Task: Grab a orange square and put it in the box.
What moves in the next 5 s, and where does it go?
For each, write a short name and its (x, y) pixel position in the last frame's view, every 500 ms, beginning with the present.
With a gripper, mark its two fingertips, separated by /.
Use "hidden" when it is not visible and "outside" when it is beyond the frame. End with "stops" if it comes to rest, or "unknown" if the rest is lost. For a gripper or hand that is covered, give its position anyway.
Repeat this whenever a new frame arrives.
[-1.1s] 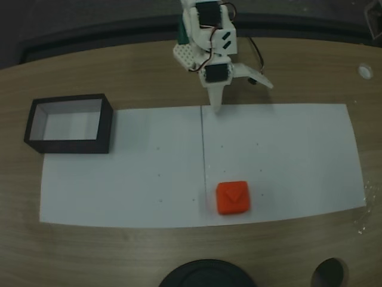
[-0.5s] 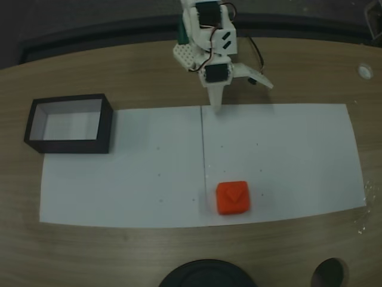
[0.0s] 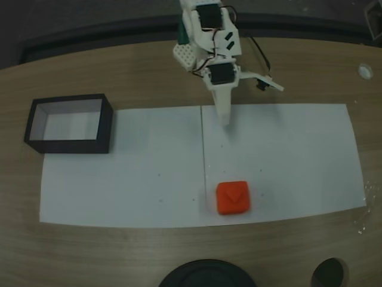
orange cube: (233, 198) (233, 198) (233, 198) (233, 198) (233, 198) (233, 196) (200, 190) (145, 182) (84, 134) (65, 102) (83, 107)
gripper: (221, 123)/(222, 124) (234, 118)/(237, 120) (237, 132)/(248, 161) (233, 164)/(239, 204) (233, 170)/(239, 214) (232, 174)/(239, 205) (233, 178)/(239, 198) (146, 175)/(134, 195) (68, 131)/(48, 146) (62, 101)/(43, 115) (80, 103)/(58, 123)

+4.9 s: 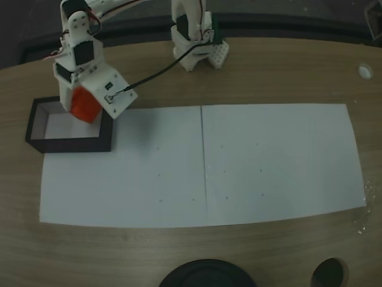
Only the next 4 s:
orange cube: (85, 105) (76, 115) (83, 115) stops
gripper: (81, 104)/(63, 120) (86, 109)/(76, 119) (226, 134)/(226, 134) (221, 70)/(221, 70) (191, 66)/(191, 66) (191, 62)/(191, 62) (192, 122)/(192, 122) (206, 110)/(206, 110) (207, 109)/(207, 109)

